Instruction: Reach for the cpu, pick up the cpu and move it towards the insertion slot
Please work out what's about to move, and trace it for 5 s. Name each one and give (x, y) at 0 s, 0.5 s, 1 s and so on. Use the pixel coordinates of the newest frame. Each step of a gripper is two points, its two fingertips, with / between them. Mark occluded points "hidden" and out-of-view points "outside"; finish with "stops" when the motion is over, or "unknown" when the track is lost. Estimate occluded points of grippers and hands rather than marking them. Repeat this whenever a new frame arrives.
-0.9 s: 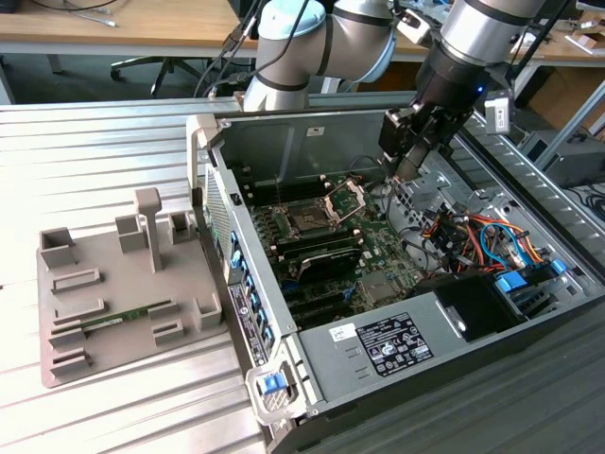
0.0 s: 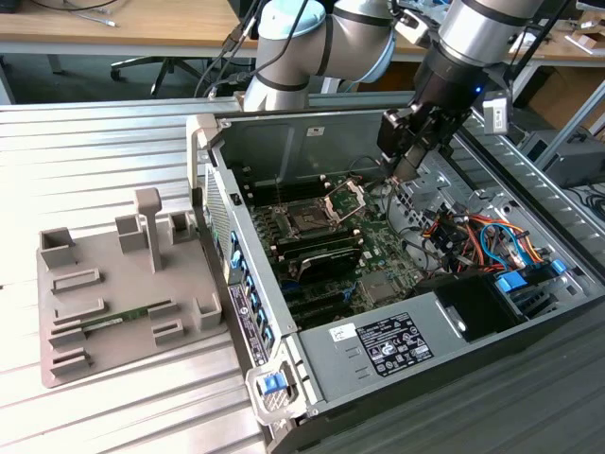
gripper: (410, 165)/(387, 171) (409, 165)/(386, 172) (408, 166)/(385, 172) (407, 166)/(384, 173) (407, 166)/(384, 173) (406, 166)/(383, 173) (405, 166)/(382, 173) (402, 166)/(379, 173) (400, 166)/(376, 173) stops

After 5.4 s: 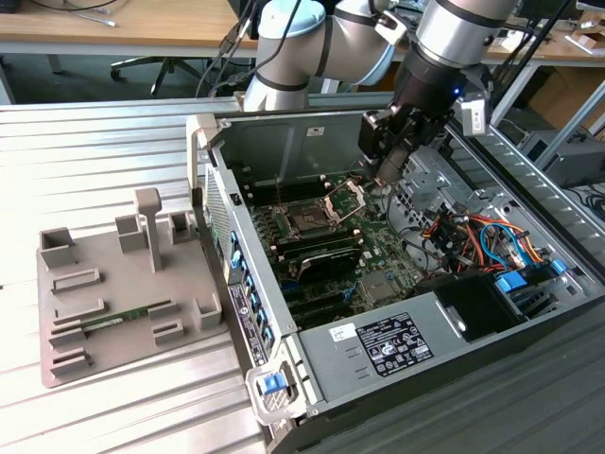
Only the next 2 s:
gripper: (394, 166)/(370, 173) (391, 165)/(367, 172) (388, 164)/(364, 170) (385, 162)/(361, 168) (382, 160)/(359, 166)

